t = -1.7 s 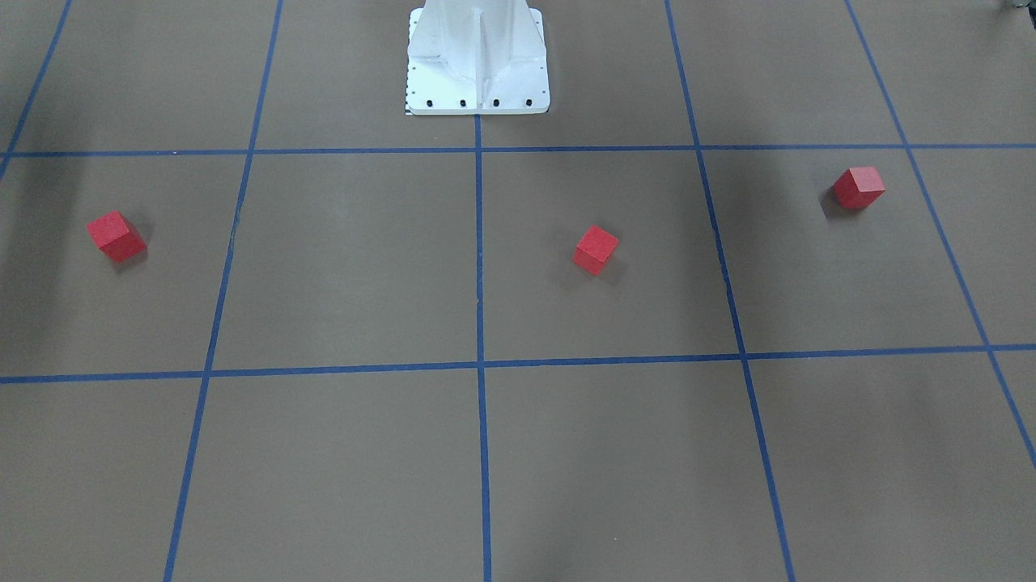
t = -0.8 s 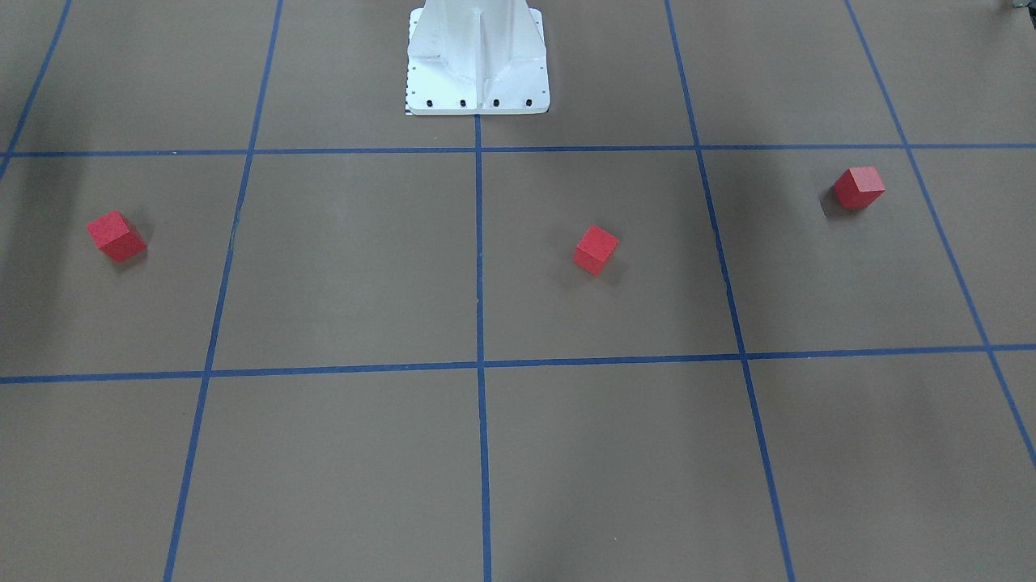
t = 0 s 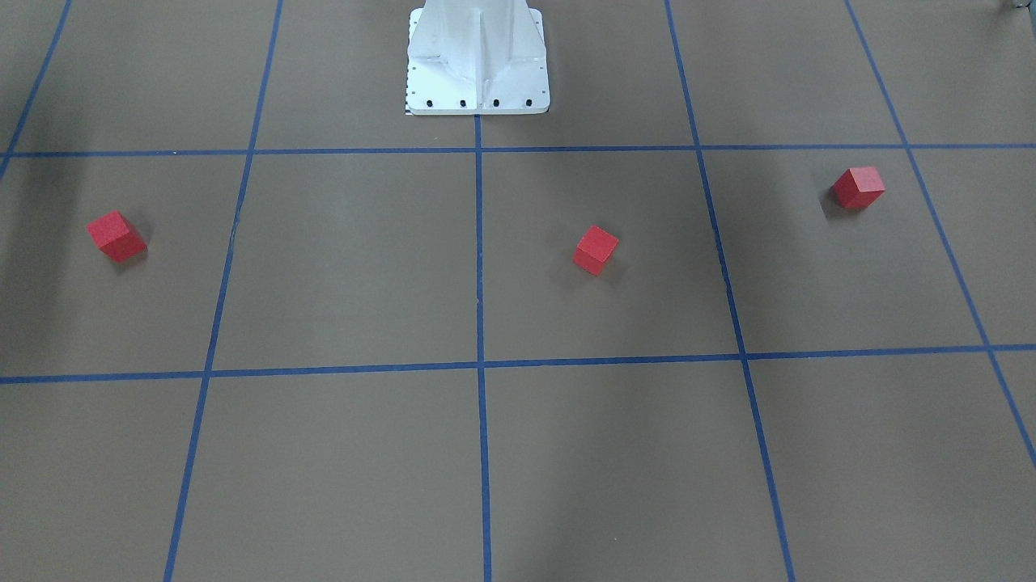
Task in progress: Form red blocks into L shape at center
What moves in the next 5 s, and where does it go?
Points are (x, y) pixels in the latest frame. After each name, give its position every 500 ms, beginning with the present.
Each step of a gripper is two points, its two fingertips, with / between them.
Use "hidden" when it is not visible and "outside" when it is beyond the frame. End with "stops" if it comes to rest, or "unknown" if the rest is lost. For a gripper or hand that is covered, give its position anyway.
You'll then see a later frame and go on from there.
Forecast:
robot's left gripper: outside (913, 233)/(845, 226) (759, 223)/(703, 237) (668, 218)/(621, 248) (648, 234)/(609, 269) (633, 238)/(596, 273) (627, 239)/(591, 273) (624, 237)/(588, 271) (617, 239)/(582, 272) (613, 239)/(580, 270) (598, 234)/(576, 253)

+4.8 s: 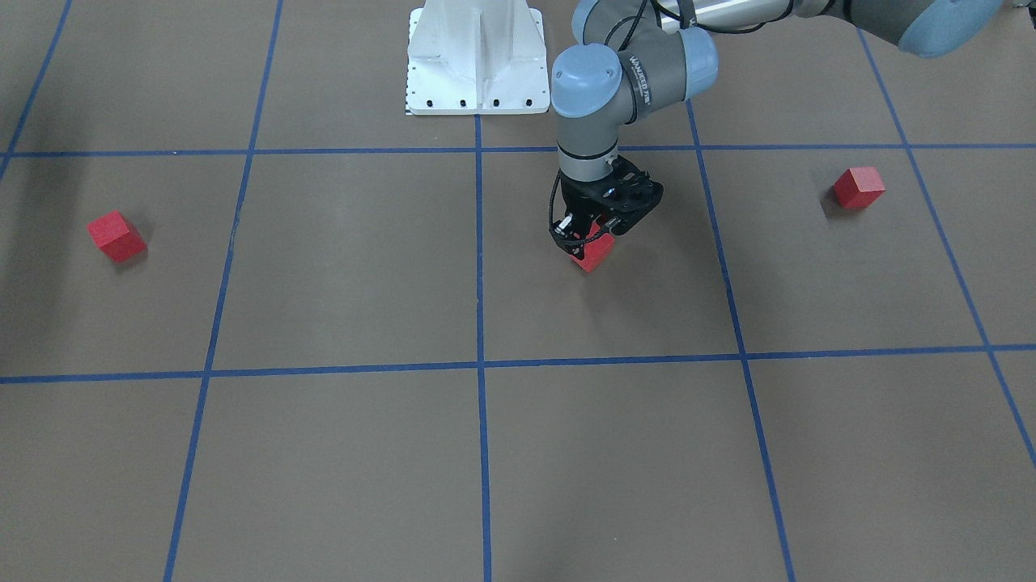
red cube: (592, 247) (568, 252) (540, 260) (484, 291) (483, 298) (483, 305) stops
robot's left gripper: (601, 239)/(579, 258) (593, 235)/(568, 252) (553, 255)/(521, 264) (499, 290)/(465, 293) (494, 300)/(460, 302) (500, 307)/(466, 308) (495, 309)/(462, 309) (494, 308)/(460, 308) (497, 308)/(462, 309) (510, 305)/(453, 306) (507, 306)/(448, 306)

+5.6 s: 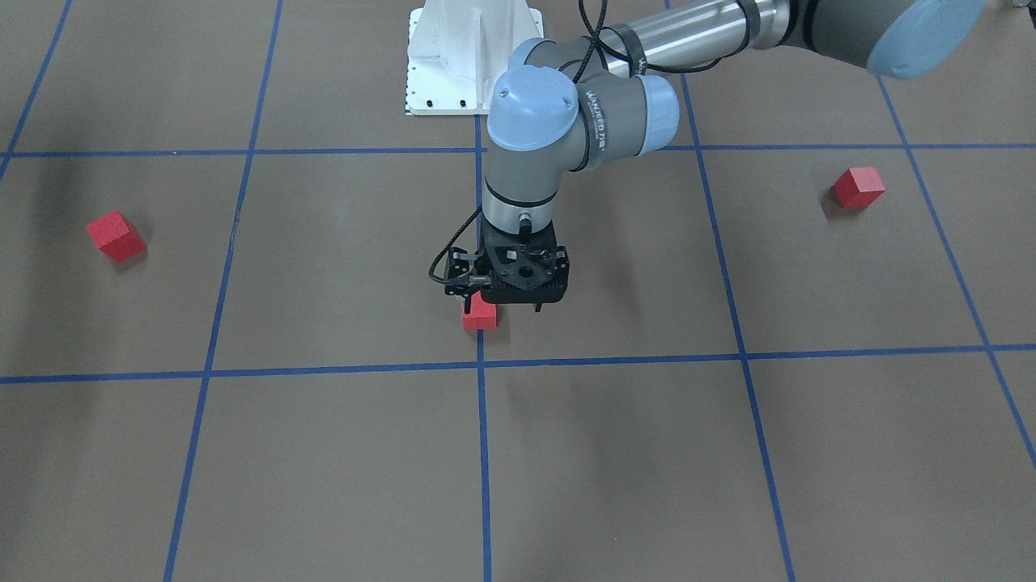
red cube: (117, 236) (117, 236) (117, 236) (117, 236) (117, 236) (117, 236) (117, 236) (122, 239) (138, 248) (154, 256) (260, 253)
robot's left gripper: (533, 309)/(469, 310) (603, 308)/(541, 312) (628, 304)/(566, 308) (705, 300)/(643, 301) (739, 300)/(676, 299) (740, 299)/(677, 298) (740, 299)/(677, 298) (739, 299)/(676, 298) (738, 299)/(675, 298) (750, 298)/(687, 296) (802, 301)/(741, 298)
robot's right gripper: outside (42, 216)/outside (101, 218)/(39, 248) (124, 219)/(65, 248) (134, 220)/(76, 248) (141, 221)/(86, 248) (148, 220)/(96, 247) (139, 225)/(101, 244) (132, 230)/(101, 245) (167, 246)/(134, 261) (338, 230)/(306, 242)

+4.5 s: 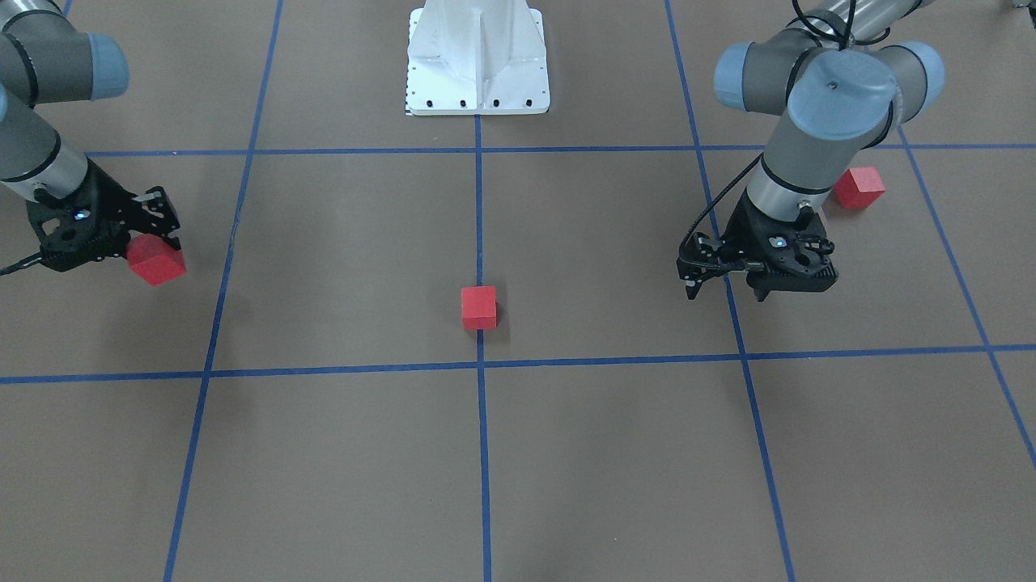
red cube: (155, 257) (271, 253) (387, 248) (497, 245) (489, 258) (482, 271) (476, 283) stops
robot's left gripper: (754, 298)/(691, 295) (809, 302)/(747, 299) (905, 309)/(841, 303) (951, 297)/(889, 291) stops
robot's right gripper: (179, 248)/(145, 262) (356, 226)/(323, 238) (460, 220)/(429, 228) (515, 240)/(483, 244) (507, 253)/(475, 255) (498, 269)/(466, 270) (493, 276)/(462, 278) (493, 277)/(462, 279) (494, 280)/(461, 281) (505, 277)/(450, 279) (507, 283)/(449, 286)

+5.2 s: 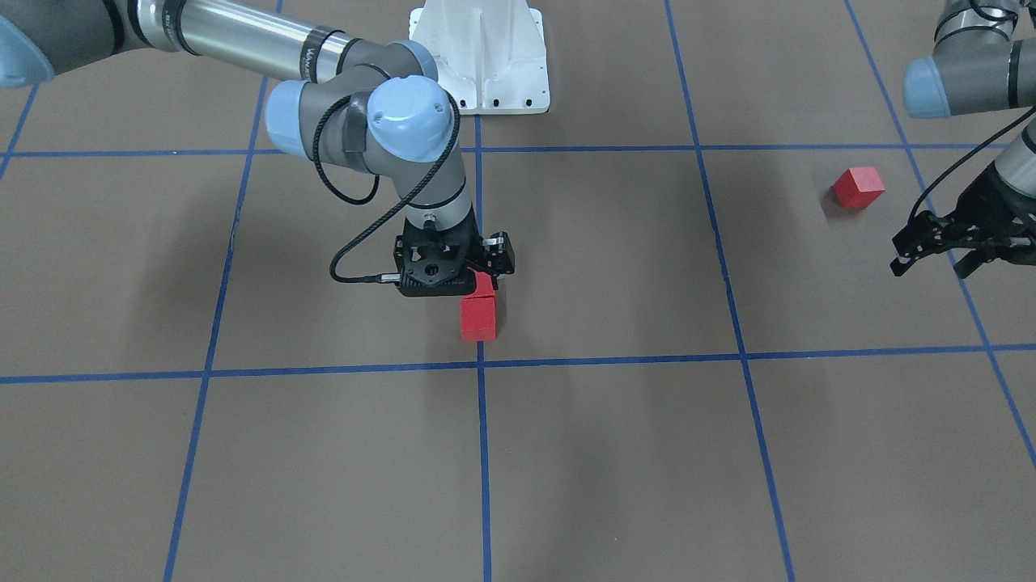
red cube: (858, 188) (858, 188) (858, 188) (858, 188) (858, 188) (858, 187) (857, 187) (854, 187) (790, 221) (727, 255) (667, 283)
robot's left gripper: (956, 274)/(896, 272) (960, 226)/(911, 229) (924, 216)/(877, 223) (912, 199)/(866, 206) (895, 192)/(849, 197) (885, 185)/(839, 189) (881, 185)/(839, 189) (866, 187)/(840, 189) (829, 186)/(800, 191) (741, 225)/(720, 241) (658, 285)/(646, 311)
robot's right gripper: (493, 286)/(433, 289) (403, 290)/(340, 296) (350, 297)/(286, 304) (345, 297)/(281, 304) (345, 297)/(281, 304) (345, 297)/(281, 304) (345, 296)/(281, 304) (345, 296)/(281, 303) (343, 292)/(279, 300) (333, 296)/(268, 303) (283, 310)/(215, 320)

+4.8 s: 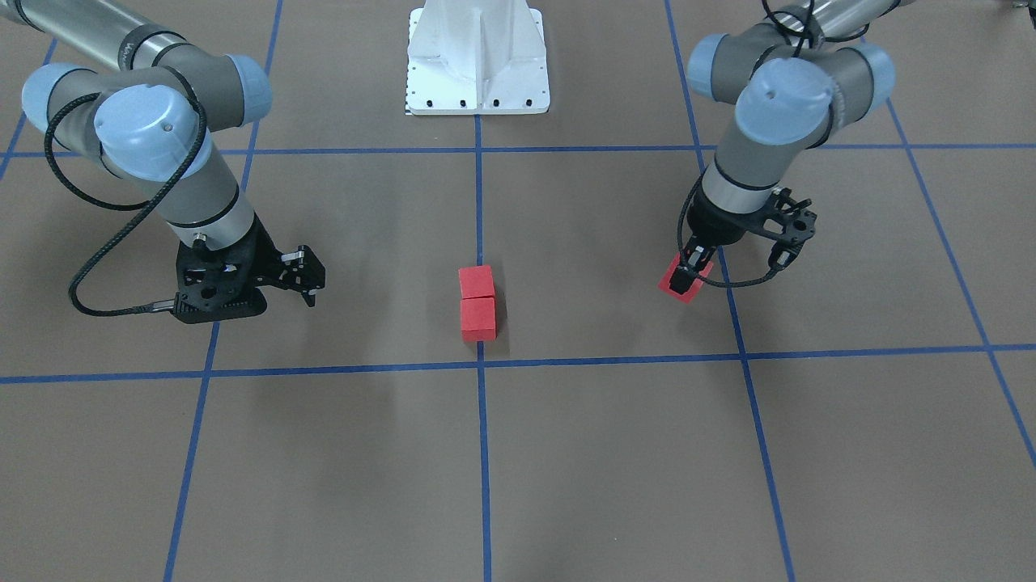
red cube: (686, 276) (635, 293) (584, 310) (546, 324) (537, 329) (531, 325) (525, 321) (522, 319) stops
robot's left gripper: (692, 266)/(678, 289) (605, 304)/(597, 334) (573, 311)/(570, 343) (544, 310)/(542, 342) (539, 320)/(536, 351) (531, 314)/(528, 345) (529, 310)/(525, 340) (526, 308)/(522, 338) (522, 304)/(518, 334) stops
robot's right gripper: (310, 303)/(244, 311) (250, 312)/(182, 324) (234, 305)/(166, 320) stops

